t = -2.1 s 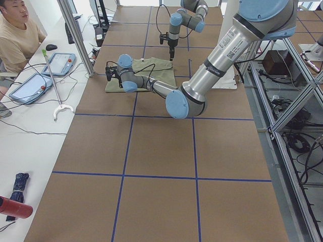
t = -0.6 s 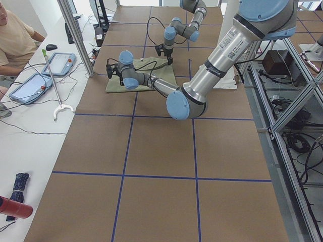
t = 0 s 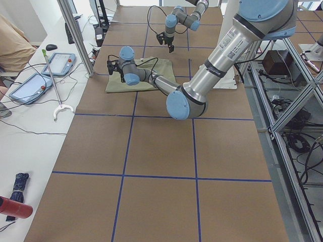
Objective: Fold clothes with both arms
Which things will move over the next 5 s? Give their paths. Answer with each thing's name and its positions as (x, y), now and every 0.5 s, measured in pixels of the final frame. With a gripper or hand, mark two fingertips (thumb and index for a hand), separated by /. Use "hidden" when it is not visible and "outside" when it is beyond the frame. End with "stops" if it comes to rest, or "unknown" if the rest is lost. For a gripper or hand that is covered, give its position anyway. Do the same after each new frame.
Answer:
robot's left gripper: (122, 81)/(121, 74) (123, 80)/(122, 72) (125, 80)/(124, 73) (127, 79)/(126, 71) (128, 78)/(126, 71) (130, 78)/(128, 70) stops
robot's right gripper: (170, 53)/(166, 46) (167, 59)/(165, 51) (152, 68)/(151, 60) (137, 63)/(136, 55) (139, 52)/(139, 45) (149, 53)/(152, 47) (152, 56)/(158, 54) (153, 57)/(160, 55) (157, 58)/(164, 56) (159, 60)/(165, 57) (162, 59)/(163, 59)

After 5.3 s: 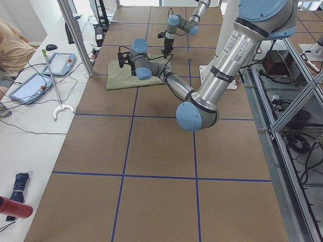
olive green shirt: (139, 72) (149, 70) (151, 70) (152, 69) (154, 69) (154, 69) (154, 69) (160, 68) (164, 68) (161, 68) (158, 68)
robot's left gripper: (133, 74)/(132, 66) (151, 72)/(149, 64) (172, 79)/(169, 72) (181, 85)/(178, 78) (186, 89)/(182, 82) (185, 88)/(182, 83) (180, 81)/(180, 81) (191, 76)/(191, 76) (200, 70)/(200, 70) (194, 62)/(194, 61) (170, 58)/(170, 58)
robot's right gripper: (165, 59)/(166, 59) (178, 59)/(179, 59) (184, 60)/(185, 60) (184, 60)/(185, 60) (184, 60)/(185, 60) (184, 60)/(185, 59) (185, 59)/(185, 59) (188, 57)/(188, 56) (190, 52)/(190, 52) (183, 45)/(184, 45) (165, 44)/(166, 44)

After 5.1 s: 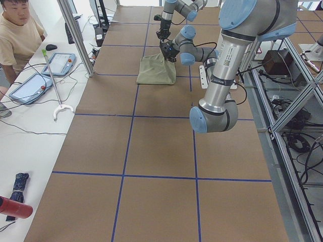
robot's left gripper: (164, 60)/(164, 59) (149, 68)/(149, 68) (135, 78)/(134, 74) (127, 82)/(126, 75) (123, 95)/(125, 88) (129, 118)/(134, 110) (123, 151)/(131, 140) (128, 163)/(135, 146) (129, 164)/(135, 147) (129, 158)/(136, 141) (133, 160)/(139, 143)
robot's right gripper: (160, 46)/(161, 45) (150, 50)/(150, 50) (140, 53)/(142, 53) (129, 46)/(135, 42) (132, 35)/(135, 30) (140, 20)/(141, 16) (155, 15)/(155, 10) (159, 14)/(160, 9) stops

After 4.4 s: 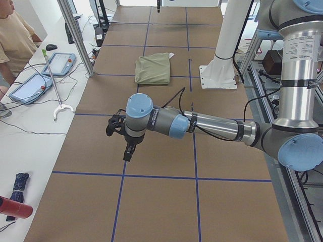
human hand on the left: outside outside outside outside outside outside outside outside (27, 40)/(35, 47) (30, 41)/(36, 47) (35, 43)/(38, 47)
robot's left gripper: (129, 158)/(135, 142) (133, 160)/(139, 143) (133, 158)/(139, 141) (134, 157)/(141, 141) (135, 156)/(141, 139) (135, 147)/(143, 130) (136, 145)/(143, 128) (134, 142)/(142, 126) (133, 141)/(141, 125) stops

